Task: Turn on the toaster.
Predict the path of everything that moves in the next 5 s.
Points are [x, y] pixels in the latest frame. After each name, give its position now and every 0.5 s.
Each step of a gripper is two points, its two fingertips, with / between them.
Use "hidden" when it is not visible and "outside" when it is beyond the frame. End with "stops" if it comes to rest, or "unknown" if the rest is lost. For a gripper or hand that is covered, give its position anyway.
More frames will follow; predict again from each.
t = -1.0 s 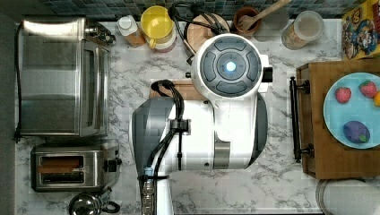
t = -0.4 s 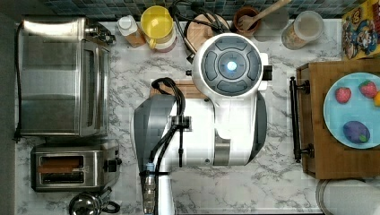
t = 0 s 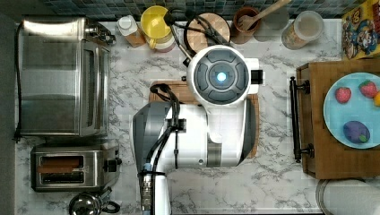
gripper: [209, 81]/[204, 77] [182, 101]/[177, 98] [149, 128]/[143, 126] [128, 148]/[121, 146] [126, 156]/[120, 155] [122, 162]/[117, 162] [112, 169]/[106, 169] [102, 168]/[96, 168] [109, 171]/[103, 170] [118, 169]/[113, 168] [119, 168]/[113, 168]

